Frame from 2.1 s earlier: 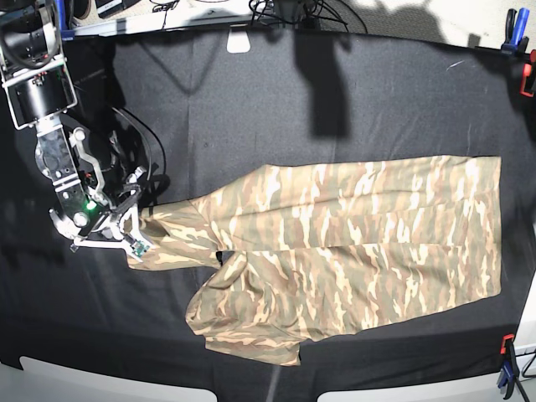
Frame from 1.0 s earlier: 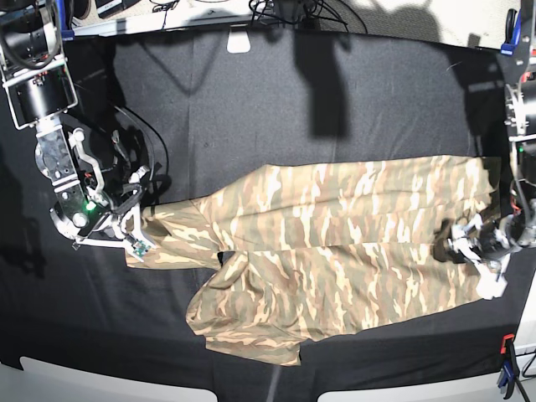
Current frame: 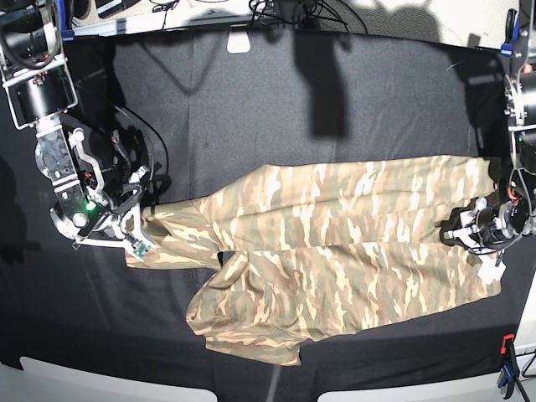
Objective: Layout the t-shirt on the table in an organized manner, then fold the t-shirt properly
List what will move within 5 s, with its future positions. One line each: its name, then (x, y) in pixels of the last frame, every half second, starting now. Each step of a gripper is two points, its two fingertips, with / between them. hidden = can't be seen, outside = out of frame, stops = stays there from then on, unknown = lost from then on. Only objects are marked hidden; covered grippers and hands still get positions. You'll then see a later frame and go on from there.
robot's left gripper: (438, 241)/(438, 241) (438, 240)/(438, 240) (457, 264)/(457, 264) (461, 256)/(445, 255) (471, 254)/(455, 252) (456, 234)/(443, 238) (447, 233)/(440, 234) (444, 237)/(444, 237) stops
robot's right gripper: (124, 212)/(123, 212) (197, 188)/(187, 201) (216, 218)/(205, 230) (211, 225)/(199, 235) (209, 219)/(197, 229) (216, 218)/(204, 228) (216, 218)/(204, 228) (210, 230)/(198, 240) (161, 290)/(145, 291) (214, 252)/(200, 257) (212, 238)/(211, 239)

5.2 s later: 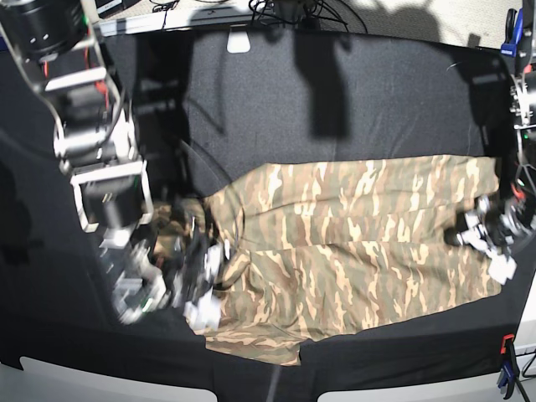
camouflage t-shirt: (337, 249) (337, 249) (337, 249) (337, 249) (337, 249) (337, 249) (335, 251) (333, 255) (333, 255) (337, 250) (348, 237)
robot's left gripper: (444, 248)/(444, 248) (437, 255)/(436, 255) (437, 255)/(437, 255) (437, 255)/(436, 255) (437, 255)/(436, 255) (437, 255)/(436, 255) (432, 261)/(431, 261) (428, 264)/(428, 264) (438, 249)/(438, 249) (418, 172)/(417, 172) (437, 103)/(437, 103)
robot's right gripper: (215, 262)/(215, 262) (221, 279)/(220, 280) (243, 268)/(229, 274) (235, 259)/(224, 263) (222, 258)/(205, 265) (212, 253)/(207, 255) (179, 268)/(179, 268) (209, 282)/(208, 282) (214, 293)/(214, 293) (220, 221)/(219, 221) (177, 162)/(177, 162)

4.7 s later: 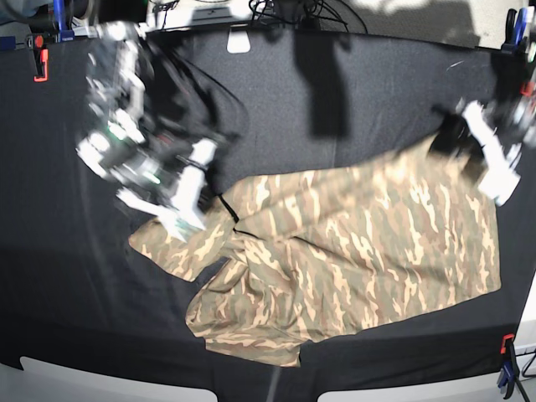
camouflage t-shirt: (338, 248) (355, 229) (355, 228) (355, 228) (355, 228) (355, 228) (355, 228) (355, 228) (352, 224) (338, 210) (332, 199)
robot's left gripper: (434, 144)/(433, 144) (435, 94)/(435, 93) (423, 93)/(423, 93) (423, 93)/(423, 93) (423, 93)/(423, 93) (423, 94)/(423, 94) (423, 95)/(423, 95) (423, 95)/(423, 95) (423, 95)/(423, 94) (423, 75)/(422, 74) (435, 60)/(435, 60)
robot's right gripper: (195, 192)/(195, 193) (183, 172)/(183, 172) (232, 250)/(217, 261) (264, 220)/(251, 231) (247, 223)/(235, 232) (230, 219)/(218, 228) (236, 215)/(224, 224) (225, 214)/(224, 214) (206, 190)/(205, 190) (170, 113)/(169, 114) (171, 60)/(170, 61)

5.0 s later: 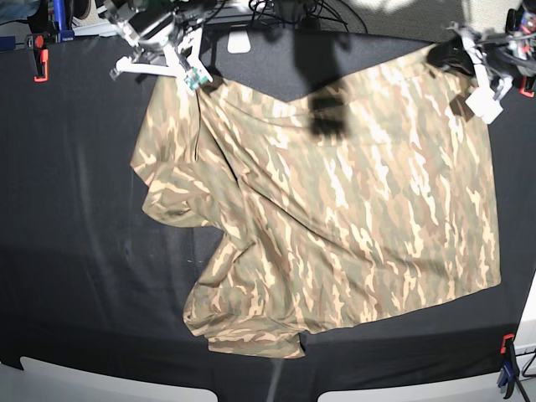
camouflage t-shirt: (332, 199) (331, 192) (331, 188) (331, 187) (331, 185) (331, 185) (331, 185) (331, 185) (330, 185) (322, 184) (290, 183)
robot's left gripper: (435, 60)/(435, 60) (462, 76)/(461, 75) (469, 94)/(450, 80) (469, 114)/(450, 100) stops
robot's right gripper: (171, 60)/(170, 61) (164, 62)/(163, 63) (94, 92)/(74, 97) (137, 203)/(114, 205) (162, 218)/(144, 219) (168, 233)/(151, 234) (140, 240)/(122, 240) (160, 213)/(148, 213) (164, 207)/(162, 207) (115, 204)/(114, 204) (41, 207)/(40, 207)

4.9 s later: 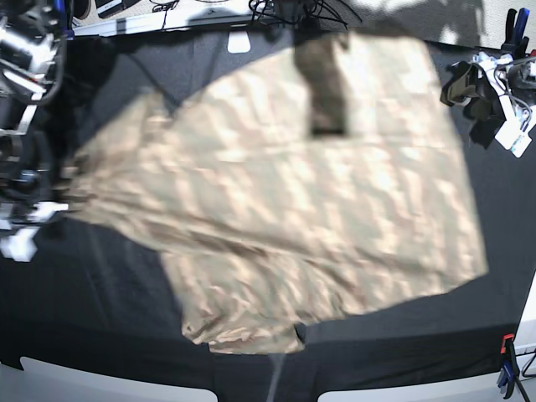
camouflage t-shirt: (297, 184) (259, 176) (228, 170) stops
robot's left gripper: (467, 112)/(449, 98) (460, 114)/(442, 100) (412, 139)/(392, 107) (470, 242)/(446, 224) (474, 305)/(454, 297) (423, 302)/(401, 296) (410, 312)/(390, 312) (414, 286)/(396, 287) (434, 276)/(415, 275) (434, 267)/(416, 270) (412, 268)/(396, 272)
robot's right gripper: (57, 205)/(56, 205) outside (4, 168)/(4, 168) (13, 171)/(4, 167) (12, 215)/(4, 210) (46, 245)/(36, 241) (98, 256)/(85, 258) (151, 284)/(136, 290) (176, 201)/(161, 208) (178, 195)/(162, 203) (178, 195)/(162, 203)

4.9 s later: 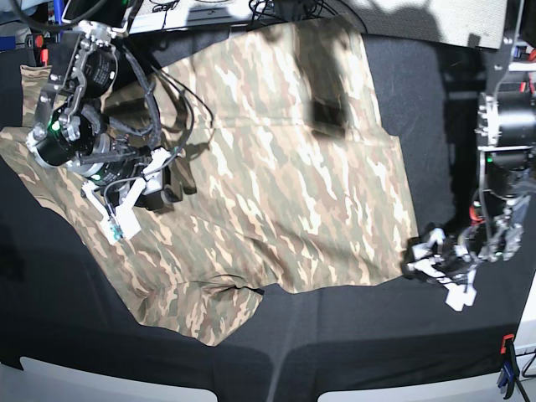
camouflage t-shirt: (228, 170) (230, 171) (239, 179) (267, 206) (264, 204) stops
robot's left gripper: (416, 269)/(400, 273) (406, 269)/(404, 269) (422, 317)/(421, 317) (454, 346)/(454, 346) (441, 342)/(424, 337) (356, 328)/(338, 327) (323, 317)/(305, 315) (312, 288)/(296, 282) (301, 255)/(288, 243) (335, 184)/(323, 163) (366, 145)/(347, 134)
robot's right gripper: (178, 195)/(162, 203) (178, 195)/(162, 203) (179, 201)/(163, 209) (197, 224)/(182, 232) (186, 256)/(169, 264) (148, 307)/(133, 307) (126, 286)/(112, 283) (109, 284)/(109, 284) (82, 291)/(81, 291) (82, 304)/(82, 304) (79, 265)/(79, 265)

